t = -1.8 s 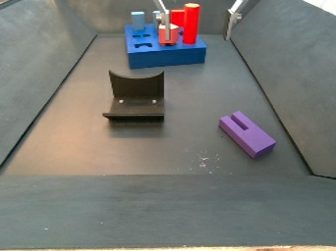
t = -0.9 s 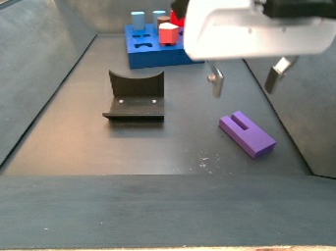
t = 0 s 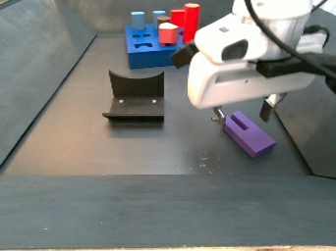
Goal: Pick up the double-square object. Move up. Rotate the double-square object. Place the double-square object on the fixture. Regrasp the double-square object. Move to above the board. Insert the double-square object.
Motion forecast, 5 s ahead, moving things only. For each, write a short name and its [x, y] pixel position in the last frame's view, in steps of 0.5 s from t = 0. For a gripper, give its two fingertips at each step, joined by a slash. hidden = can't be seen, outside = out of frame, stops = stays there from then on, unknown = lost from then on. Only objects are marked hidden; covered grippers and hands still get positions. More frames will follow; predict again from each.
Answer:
purple double-square block: [247, 134] [247, 134] [246, 137] [245, 137] [245, 134] [246, 129] [249, 114] [247, 105] [238, 105] [230, 105] [222, 103]
gripper: [223, 130]/[261, 120] [216, 133]/[252, 124] [221, 131]/[242, 125] [223, 129]/[239, 124] [225, 123]/[241, 119] [225, 120]/[241, 115] [230, 103]/[246, 99] [222, 97]/[240, 94] [223, 95]/[242, 95] [224, 93]/[243, 97] [225, 91]/[241, 99]

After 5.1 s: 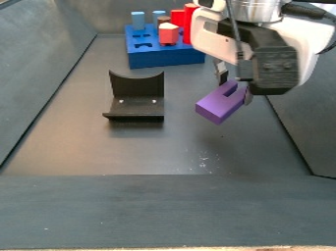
purple double-square block: [221, 102] [220, 99] [219, 95] [218, 92] [219, 89] [223, 86] [227, 85] [231, 88] [230, 97] [225, 108] [224, 110]
gripper: [225, 91]/[241, 99] [228, 90]/[239, 101] [231, 90]/[236, 101] [234, 90]/[232, 101] [237, 91]/[229, 100] [240, 92]/[226, 98] [242, 94]/[224, 97] [243, 97]/[224, 98] [238, 112]/[221, 113] [246, 116]/[208, 118] [251, 100]/[211, 102]

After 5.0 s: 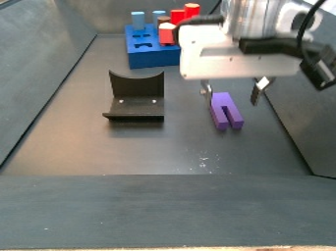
gripper: [251, 100]/[211, 102] [257, 81]/[214, 85] [252, 81]/[218, 93] [247, 78]/[224, 97] [240, 76]/[232, 99] [233, 75]/[240, 100] [226, 76]/[248, 100] [220, 78]/[254, 97] [216, 80]/[258, 94] [214, 84]/[259, 90] [215, 87]/[258, 87]

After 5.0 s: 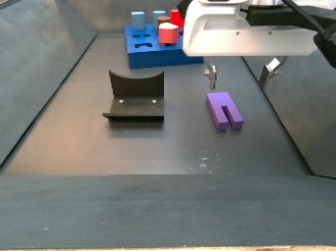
purple double-square block: [224, 110] [224, 110] [224, 110] [226, 109] [230, 97] [235, 82] [238, 66] [248, 40] [230, 38] [201, 52] [180, 55]
gripper: [215, 87]/[258, 87] [213, 101]/[254, 101] [210, 114]/[249, 114] [219, 120]/[236, 120] [221, 107]/[239, 107] [224, 92]/[244, 92] [228, 73]/[248, 74] [235, 48]/[257, 48] [213, 51]/[233, 53] [189, 62]/[207, 63] [168, 68]/[185, 70]

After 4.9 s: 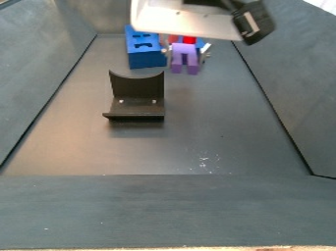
purple double-square block: [184, 58] [161, 42] [143, 27] [135, 29] [135, 53] [134, 75] [133, 89] stops
gripper: [173, 67]/[190, 69] [149, 60]/[168, 61] [130, 32]/[152, 32] [123, 36]/[145, 35] [126, 71]/[145, 70] [126, 95]/[143, 95] [113, 93]/[152, 92] [108, 70]/[150, 69] [105, 47]/[149, 46] [109, 8]/[153, 6] [109, 10]/[153, 6]

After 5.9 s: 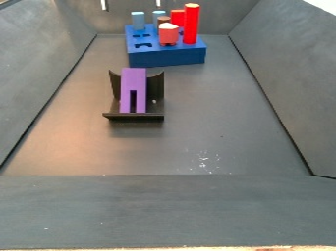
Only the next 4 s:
purple double-square block: [133, 90] [133, 90] [133, 90] [133, 90] [133, 90] [135, 90] [138, 90] [131, 72] [122, 39]
gripper: [110, 10]/[156, 7] [110, 8]/[157, 6] [109, 7]/[157, 3] [113, 20]/[159, 16] [118, 51]/[160, 47] [120, 74]/[159, 71] [127, 85]/[150, 83] [123, 63]/[141, 63] [114, 28]/[135, 29]

